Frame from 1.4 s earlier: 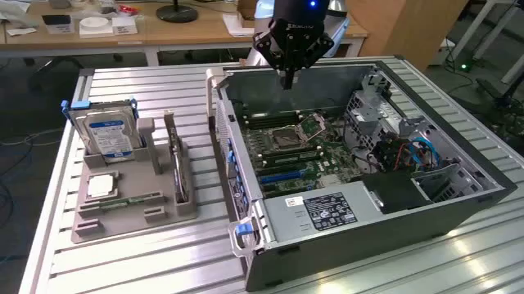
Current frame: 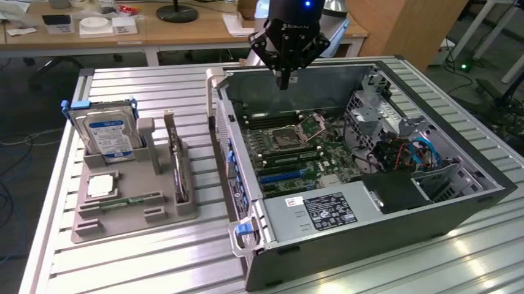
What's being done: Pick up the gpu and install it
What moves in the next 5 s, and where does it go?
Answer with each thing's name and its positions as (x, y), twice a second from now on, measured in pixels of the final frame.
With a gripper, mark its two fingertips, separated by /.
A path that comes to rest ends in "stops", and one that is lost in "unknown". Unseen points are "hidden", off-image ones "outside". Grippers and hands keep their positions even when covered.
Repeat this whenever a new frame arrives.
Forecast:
gripper: (281, 87)/(281, 87) (279, 88)/(279, 88) (277, 88)/(276, 88) (274, 88)/(274, 88) (272, 88)/(272, 88) (270, 88)/(270, 88) (268, 89)/(267, 89) (265, 89)/(265, 89) (263, 89)/(263, 89) stops

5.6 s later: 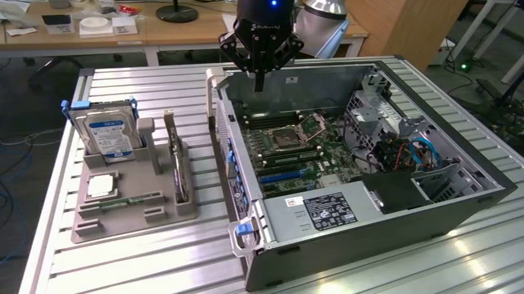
gripper: (257, 90)/(257, 90) (254, 90)/(254, 90) (252, 90)/(252, 90) (250, 90)/(250, 90) (247, 90)/(247, 90) (244, 91)/(244, 91) (242, 91)/(242, 91) (239, 91)/(239, 91) (237, 91)/(237, 91) (235, 91)/(235, 91) (233, 92)/(233, 92)

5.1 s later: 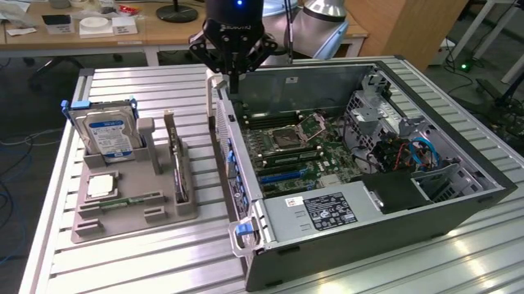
gripper: (233, 92)/(233, 92) (231, 92)/(231, 92) (229, 92)/(229, 92) (227, 92)/(227, 92) (226, 92)/(225, 92) (224, 93)/(224, 93) (222, 93)/(222, 93) (221, 93)/(221, 93) (219, 93)/(219, 93) stops

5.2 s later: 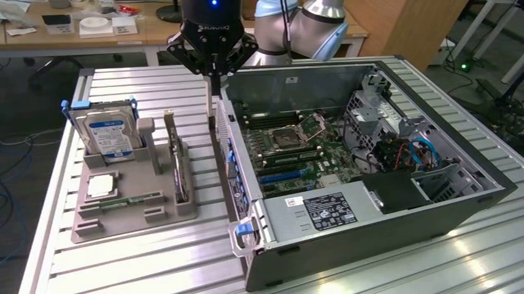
gripper: (215, 93)/(215, 93) (213, 93)/(213, 93) (211, 94)/(211, 94) (206, 94)/(206, 94) (202, 95)/(202, 95) (197, 95)/(197, 95) (191, 96)/(191, 96) (184, 97)/(184, 97) (178, 98)/(178, 98) (171, 99)/(171, 99) (165, 100)/(165, 100)

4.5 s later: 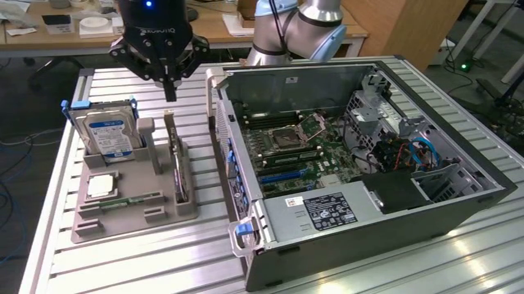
gripper: (171, 99)/(171, 99) (165, 100)/(165, 100) (162, 101)/(162, 101) (162, 101)/(162, 101) (162, 101)/(162, 101) (164, 101)/(160, 101) (171, 100)/(153, 101) (174, 100)/(149, 102) (174, 101)/(149, 104) (175, 106)/(149, 109) (175, 108)/(149, 110)

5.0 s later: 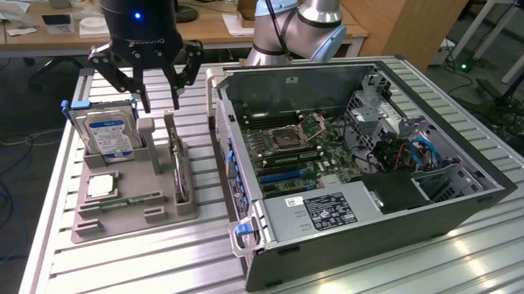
gripper: (175, 108)/(149, 110) (178, 108)/(147, 112) (179, 111)/(149, 115) (180, 115)/(151, 119) (181, 118)/(152, 121) (181, 120)/(152, 124) (182, 124)/(153, 128) (182, 128)/(154, 132) (183, 131)/(155, 135) (183, 134)/(155, 138) (184, 136)/(156, 140)

